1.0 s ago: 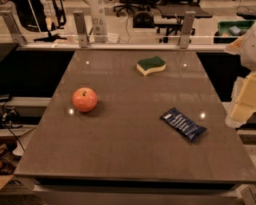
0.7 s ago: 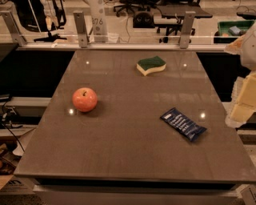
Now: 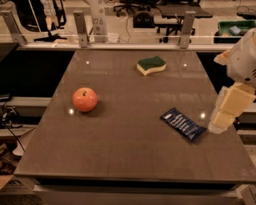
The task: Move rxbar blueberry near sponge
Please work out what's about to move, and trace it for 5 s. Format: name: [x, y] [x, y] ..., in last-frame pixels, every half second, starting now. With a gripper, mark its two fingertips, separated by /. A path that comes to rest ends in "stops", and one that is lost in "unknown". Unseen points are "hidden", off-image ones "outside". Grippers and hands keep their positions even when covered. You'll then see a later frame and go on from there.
dark blue rxbar: [183, 125] [183, 125] [183, 125] [183, 125] [183, 125] [183, 125] [182, 125] [182, 125] [183, 122] [180, 107] [177, 92]
robot gripper: [214, 130]/[215, 60] [203, 134]/[209, 70] [192, 137]/[203, 80] [184, 140]/[198, 89] [181, 142]/[194, 96] [179, 140]/[188, 106] [179, 135]/[184, 115] [179, 131]/[182, 117] [179, 129]/[183, 115] [178, 114]/[181, 101] [175, 98]/[178, 86]

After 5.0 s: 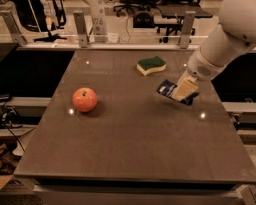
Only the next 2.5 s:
dark blue rxbar: [177, 92] [174, 83] [171, 78] [169, 74] [169, 71] [168, 75]
robot gripper: [175, 98]/[178, 86] [172, 88]/[175, 77] [168, 82]/[172, 72] [166, 78]/[170, 69] [166, 75]/[170, 67] [163, 82]/[173, 60]

